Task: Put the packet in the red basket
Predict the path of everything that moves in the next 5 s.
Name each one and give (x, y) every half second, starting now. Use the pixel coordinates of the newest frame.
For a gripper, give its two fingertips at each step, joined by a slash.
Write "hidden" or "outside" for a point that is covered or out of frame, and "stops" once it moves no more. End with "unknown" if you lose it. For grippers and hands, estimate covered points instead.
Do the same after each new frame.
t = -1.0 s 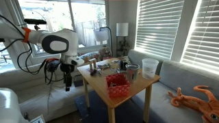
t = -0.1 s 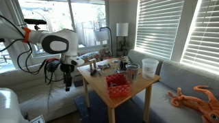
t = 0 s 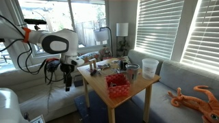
gripper: (68, 91)/(66, 83) (68, 91)/(66, 83) (75, 82)/(73, 75) (88, 74)/(86, 68) (96, 66)/(94, 60) (98, 65)/(96, 60) (102, 67)/(100, 61) (104, 69)/(101, 63) (105, 69)/(103, 63) (107, 69)/(106, 65) (106, 69)/(105, 67)

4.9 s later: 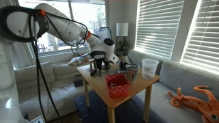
clear plastic packet: (103, 66) (103, 66) (103, 66) (103, 66) (103, 65) (103, 60) (104, 56) (108, 59) (111, 65) (114, 76) (116, 81)
gripper: (106, 69)/(106, 66) (106, 68)/(106, 67) (107, 68)/(106, 66) (107, 67)/(107, 66) (107, 65)/(107, 65) (105, 58)/(105, 58) (106, 54)/(106, 54) (113, 53)/(113, 53) (116, 59)/(116, 59) (119, 70)/(119, 70) (120, 77)/(120, 77)

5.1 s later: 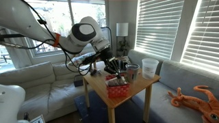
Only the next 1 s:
gripper: (120, 78)/(120, 78) (119, 77)/(121, 74) (111, 68)/(114, 63)

